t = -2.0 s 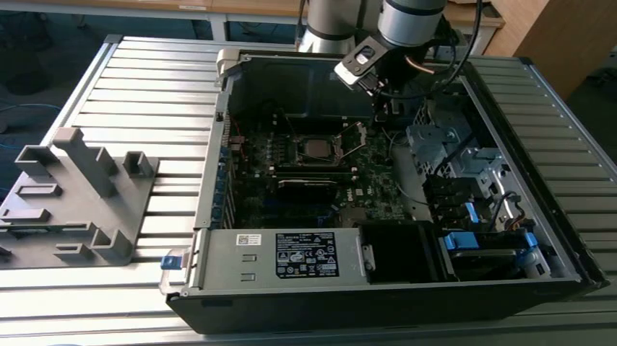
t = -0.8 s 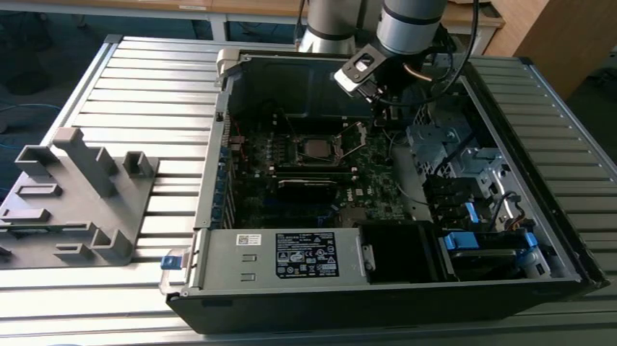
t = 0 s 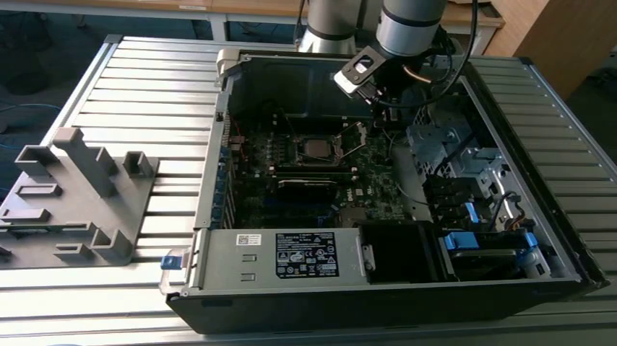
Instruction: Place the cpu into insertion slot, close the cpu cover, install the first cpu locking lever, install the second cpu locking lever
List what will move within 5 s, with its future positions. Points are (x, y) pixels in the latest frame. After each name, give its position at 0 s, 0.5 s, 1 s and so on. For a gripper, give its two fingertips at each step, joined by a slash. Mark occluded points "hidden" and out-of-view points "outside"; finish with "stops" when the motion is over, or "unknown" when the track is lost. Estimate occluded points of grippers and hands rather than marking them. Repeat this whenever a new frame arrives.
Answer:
metal CPU socket cover: (351, 140) (351, 140) (351, 140) (351, 140) (349, 140) (348, 139) (347, 138) (347, 138) (343, 140) (336, 142) (329, 145)
gripper: (375, 130)/(375, 130) (375, 130)/(375, 130) (375, 130)/(374, 130) (374, 130)/(373, 130) (371, 130)/(371, 130) (368, 130)/(368, 130) (366, 130)/(366, 130) (366, 130)/(366, 130) (364, 131)/(364, 130) (360, 131)/(360, 131) (353, 131)/(352, 131)

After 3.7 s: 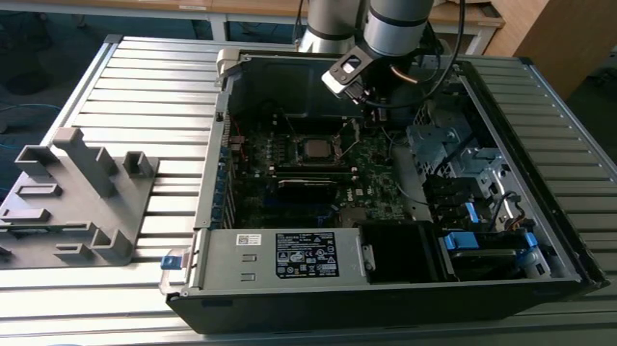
metal CPU socket cover: (347, 138) (340, 141) (333, 143) (327, 146) (320, 148) stops
gripper: (366, 130)/(366, 130) (363, 131)/(363, 131) (357, 131)/(357, 131) (349, 131)/(349, 131) (342, 132)/(342, 132) (342, 132)/(342, 132) (341, 132)/(341, 132) (341, 132)/(341, 132) (340, 132)/(340, 132) (334, 132)/(334, 132) (326, 133)/(326, 133)

